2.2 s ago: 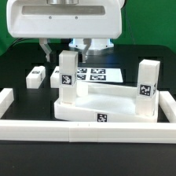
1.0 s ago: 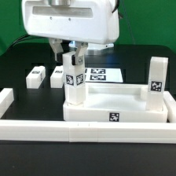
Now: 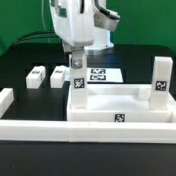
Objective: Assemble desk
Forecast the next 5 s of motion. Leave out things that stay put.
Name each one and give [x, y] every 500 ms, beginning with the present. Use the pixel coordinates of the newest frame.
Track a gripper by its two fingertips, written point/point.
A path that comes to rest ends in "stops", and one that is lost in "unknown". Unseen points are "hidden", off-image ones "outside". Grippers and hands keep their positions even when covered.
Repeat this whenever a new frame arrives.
gripper: [70, 62]/[75, 67] [71, 63]/[94, 67] [66, 64]/[97, 66] [62, 66]/[97, 64] [69, 66]/[88, 65] [71, 66]/[86, 65] [71, 65]/[83, 66] [79, 64]/[82, 68] [78, 63]/[83, 70] [71, 64]/[93, 69] [65, 66]/[96, 68]

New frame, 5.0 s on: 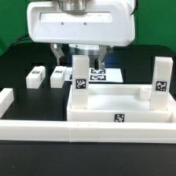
gripper: [65, 66]/[96, 68] [62, 68]/[95, 67] [71, 68]/[86, 68] [73, 67]/[86, 69] [76, 67]/[83, 70] [78, 67]/[82, 70] [72, 66]/[92, 72] [68, 68]/[99, 71] [64, 70]/[98, 69] [63, 71]/[95, 69] [72, 70]/[86, 69]

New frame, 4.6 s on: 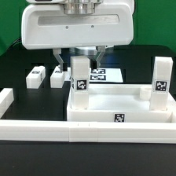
white desk top: [120, 104] [120, 104] [120, 104] [120, 104] [120, 104] [120, 104] [120, 104] [120, 104] [120, 104] [116, 105] [111, 105]
white desk leg: [80, 83] [80, 83] [80, 83] [80, 83] [80, 83] [80, 83] [80, 83] [80, 83] [80, 83] [75, 83] [70, 82]
white desk leg: [161, 84] [161, 84] [161, 84] [161, 84] [161, 84] [161, 84] [161, 84] [161, 84] [161, 84] [157, 86] [153, 90]
gripper: [67, 70]/[91, 69] [72, 70]/[87, 69] [73, 69]/[85, 71] [77, 68]/[84, 72] [71, 67]/[88, 73] [65, 69]/[96, 72] [65, 72]/[99, 71] [64, 73]/[95, 70] [72, 72]/[86, 71] [71, 71]/[85, 72] [63, 69]/[75, 72]

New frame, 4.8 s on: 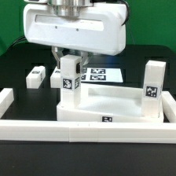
gripper: [64, 70]/[77, 72] [59, 68]/[80, 73] [80, 45]/[104, 49] [88, 50]/[113, 54] [88, 50]/[113, 55] [101, 57]/[109, 64] [109, 58]/[108, 66] [112, 68]/[108, 78] [117, 85]/[114, 98] [119, 86]/[116, 98] [112, 92]/[109, 104]

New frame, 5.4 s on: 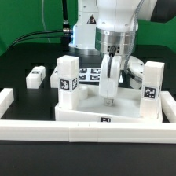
white desk top: [110, 106] [111, 108] [111, 108] [108, 108] [106, 107] [105, 105] [106, 102] [108, 100] [113, 98] [117, 97] [114, 94]
white desk leg: [68, 83] [69, 86] [70, 88] [69, 89] [68, 89] [76, 89] [97, 88] [119, 87] [138, 83] [149, 79] [150, 74]
white desk leg: [152, 90] [155, 91] [156, 90] [153, 88] [150, 86] [148, 81] [146, 74] [144, 66] [138, 62] [130, 59] [115, 58]
gripper: [111, 92]/[109, 104] [110, 97]/[110, 99] [110, 97]/[110, 98] [101, 97]/[101, 98] [95, 97]/[96, 98] [85, 94]/[86, 95] [82, 94]/[84, 95] [81, 94]/[84, 95] [85, 96]/[88, 96] [83, 95]/[86, 96] [84, 97]/[87, 96]

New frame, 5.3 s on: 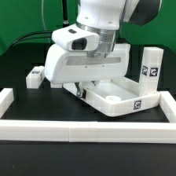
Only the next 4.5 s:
white desk top: [112, 93] [107, 91] [102, 90] [99, 89] [103, 90] [112, 95] [113, 99] [115, 108] stops
white desk leg: [150, 71] [148, 66] [140, 63] [135, 60] [137, 61] [145, 64] [148, 68] [147, 73] [148, 73] [149, 73]
white desk leg: [106, 57] [93, 57] [82, 57] [73, 56] [73, 55] [79, 57] [80, 58] [78, 71] stops
gripper: [83, 97]/[85, 96] [91, 99]/[92, 98] [89, 99]/[90, 98] [96, 100]/[97, 99] [109, 104]/[109, 103] [112, 107]/[112, 106] [113, 114]/[113, 112] [117, 113]/[117, 111] [115, 104]/[114, 91] [101, 95]/[100, 82]

